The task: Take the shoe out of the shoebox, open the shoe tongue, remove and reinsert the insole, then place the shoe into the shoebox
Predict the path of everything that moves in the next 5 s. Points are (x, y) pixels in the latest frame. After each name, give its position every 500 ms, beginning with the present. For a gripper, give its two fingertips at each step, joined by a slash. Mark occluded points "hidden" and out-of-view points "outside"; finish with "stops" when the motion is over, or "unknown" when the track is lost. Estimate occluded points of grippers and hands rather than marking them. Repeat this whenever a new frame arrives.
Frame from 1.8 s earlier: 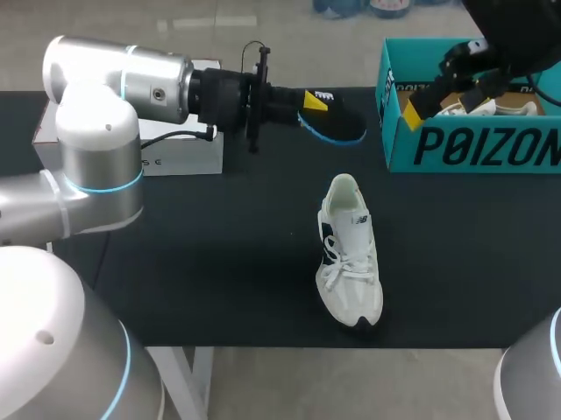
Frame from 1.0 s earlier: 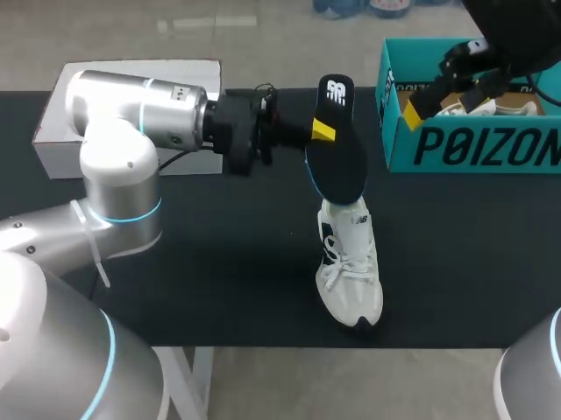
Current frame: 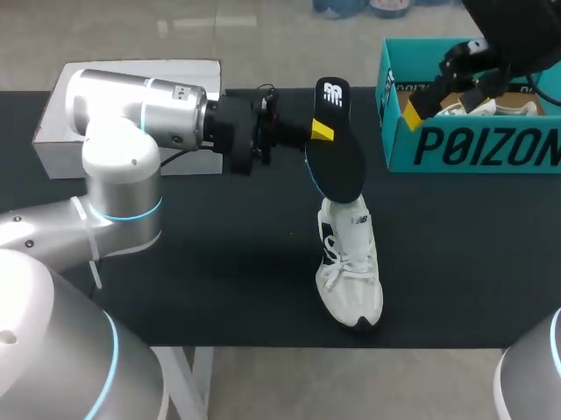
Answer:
robot's right gripper: (410, 124)/(459, 110) (413, 113)/(455, 114) (417, 113)/(442, 130) (408, 117)/(419, 139) (385, 111)/(395, 132) (365, 127)/(374, 147) (349, 131)/(357, 151) (342, 142)/(346, 150) (343, 149)/(343, 150) (342, 148)/(343, 149) (343, 134)/(349, 149)

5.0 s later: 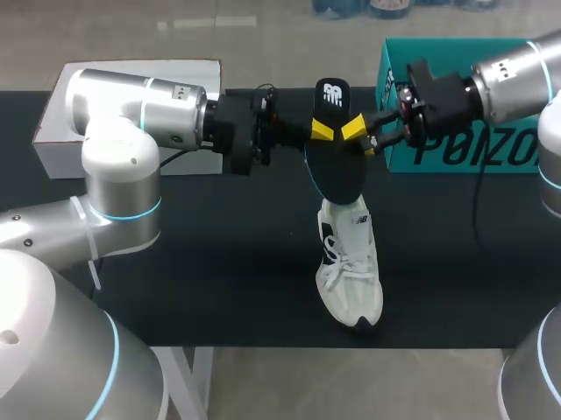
robot's left gripper: (332, 138)/(332, 140) (332, 138)/(332, 140) (333, 135)/(331, 143) (325, 119)/(316, 161) (281, 150)/(271, 203) (264, 151)/(254, 205) (265, 151)/(254, 205) (263, 153)/(251, 207) (221, 167)/(200, 217) (202, 180)/(177, 227) (183, 185)/(159, 232)
robot's right gripper: (343, 134)/(349, 149) (344, 143)/(345, 146) (343, 144)/(343, 145) (345, 148)/(345, 149) (350, 147)/(350, 148) stops

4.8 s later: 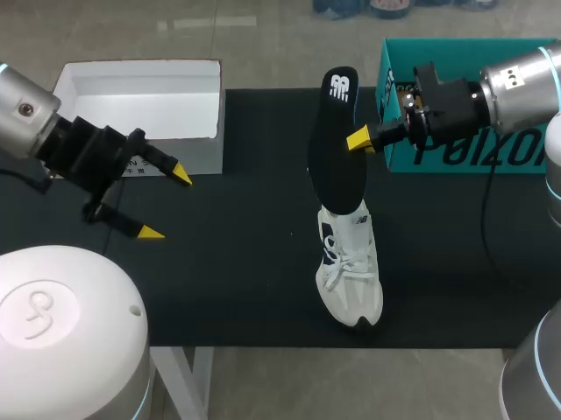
black insole: (337, 143) (341, 141) (344, 139) (347, 140) (349, 152) (350, 164) (349, 178) (345, 186) (343, 194) stops
robot's right gripper: (348, 145)/(349, 146) (348, 145)/(349, 146) (355, 140)/(355, 141) (357, 140)/(357, 141) (357, 151)/(357, 151) (361, 163)/(362, 164) (359, 188)/(359, 189) (355, 201)/(356, 201) (348, 214)/(348, 214) (344, 200)/(350, 201) (348, 193)/(352, 194)

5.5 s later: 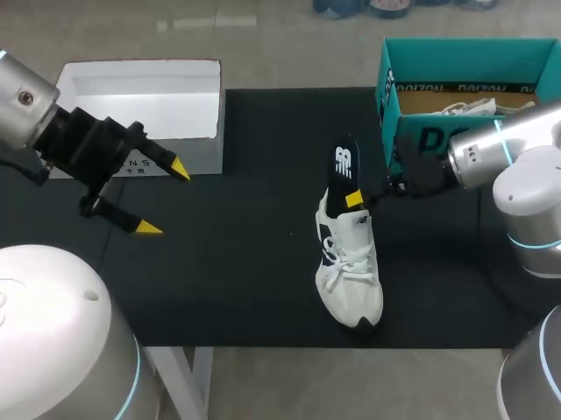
black insole: (345, 207) (344, 222) (344, 222) (344, 225) (346, 242) (346, 245) (347, 249) (347, 254) (348, 256) stops
robot's right gripper: (347, 203)/(348, 203) (345, 222)/(346, 222) (344, 200)/(349, 201) (348, 197)/(349, 197) (350, 222)/(350, 222) (346, 215)/(351, 216) (349, 205)/(350, 205) (349, 223)/(350, 224) (344, 213)/(351, 215) (351, 186)/(372, 191) (334, 205)/(367, 209)

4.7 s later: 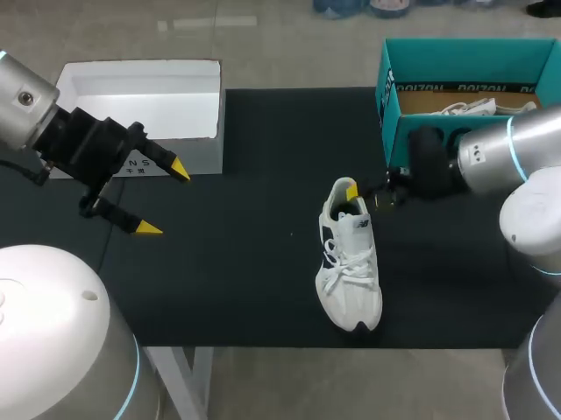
robot's right gripper: (348, 195)/(375, 202) (327, 201)/(363, 205) (337, 198)/(351, 198) (344, 220)/(344, 220) (338, 237)/(338, 237) (339, 214)/(339, 214) (349, 217)/(349, 217) (348, 225)/(348, 225) (357, 211)/(357, 211) (352, 226)/(352, 226) (349, 236)/(351, 236)

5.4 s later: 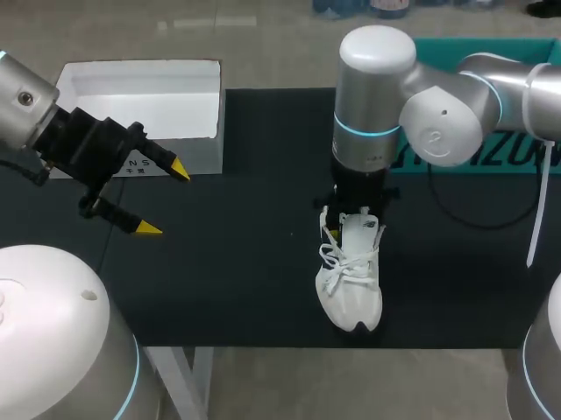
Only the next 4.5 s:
robot's right gripper: (338, 237)/(365, 234) (329, 236)/(372, 229) (323, 212)/(365, 205) (330, 199)/(360, 194) (352, 226)/(353, 226) (350, 230)/(350, 230) (343, 216)/(343, 216) (322, 216)/(327, 213) (306, 213)/(339, 213) (313, 201)/(341, 196)

